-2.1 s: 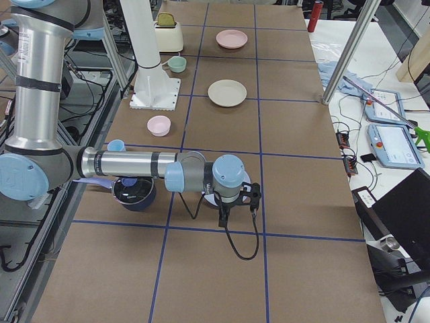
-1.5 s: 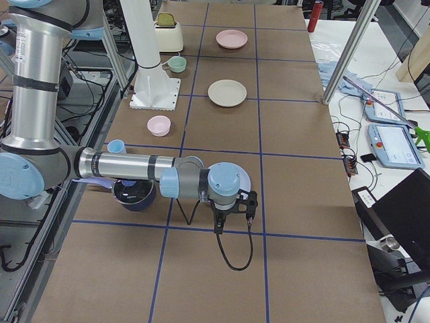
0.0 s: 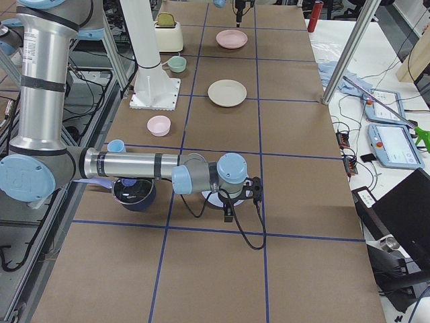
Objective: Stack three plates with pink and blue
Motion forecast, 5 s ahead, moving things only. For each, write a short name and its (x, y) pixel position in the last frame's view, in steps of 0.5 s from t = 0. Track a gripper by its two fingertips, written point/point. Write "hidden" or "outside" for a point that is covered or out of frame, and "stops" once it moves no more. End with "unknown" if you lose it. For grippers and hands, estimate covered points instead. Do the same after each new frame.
pink plate: (232, 39) (232, 39) (232, 39) (232, 39) (232, 40) (232, 42) (240, 42) (243, 51) (235, 72) (231, 84) (230, 86)
robot's left gripper: (239, 25)/(237, 30) (236, 30)/(235, 34) (236, 32)/(235, 35) (235, 33)/(235, 34) (235, 34)/(235, 36) (235, 36)/(235, 37) (241, 36)/(241, 36) (240, 50)/(240, 51) (233, 69)/(233, 69) (231, 77)/(231, 78) (230, 78)/(230, 78)

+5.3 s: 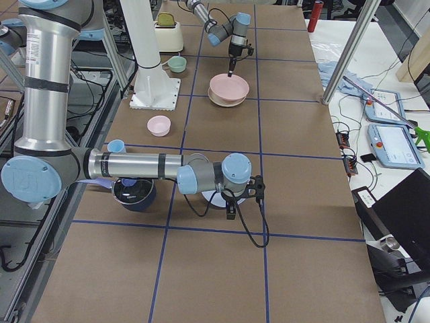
blue plate: (226, 185) (226, 185) (226, 185) (226, 185) (226, 185) (227, 182) (229, 179) (232, 152) (236, 114) (240, 77) (236, 79)
robot's left gripper: (229, 79)/(229, 79) (227, 78)/(227, 79) (229, 67)/(229, 69) (232, 64)/(232, 66) (232, 63)/(232, 65) (233, 63)/(233, 65) (234, 62)/(234, 64) (234, 59)/(234, 60) (236, 52)/(236, 54) stops
robot's right gripper: (229, 191)/(230, 213) (230, 190)/(230, 212) (237, 181)/(237, 202) (237, 185)/(237, 205) (234, 190)/(234, 208) (232, 195)/(231, 210) (229, 203)/(229, 204) (240, 172)/(240, 173) (249, 118)/(249, 118) (233, 91)/(233, 92) (229, 92)/(228, 93)

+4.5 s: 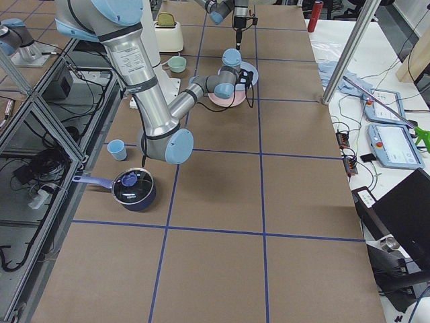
blue plate: (240, 75) (236, 79) (233, 82) (229, 86) (228, 89) stops
robot's left gripper: (237, 51)/(237, 52) (237, 51)/(237, 52) (237, 51)/(237, 52) (237, 51)/(237, 52) (237, 51)/(237, 52) (240, 46)/(240, 48) (247, 27)/(244, 30) (252, 6)/(248, 11) outside/(250, 1) stops
robot's right gripper: (233, 91)/(232, 91) (229, 92)/(228, 93) (226, 95)/(226, 96) (223, 97)/(223, 98) (224, 97)/(222, 101) (230, 99)/(225, 113) (244, 129)/(240, 145) (254, 164)/(255, 182) (250, 187)/(250, 209) (248, 190)/(249, 213) (250, 193)/(250, 215)

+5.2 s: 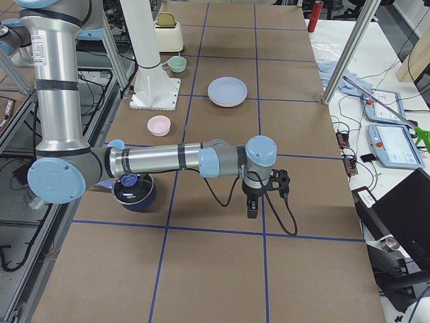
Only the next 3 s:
robot's right gripper: (250, 192)/(251, 215) (249, 190)/(250, 212) (248, 187)/(249, 208) (246, 185)/(247, 207) stops

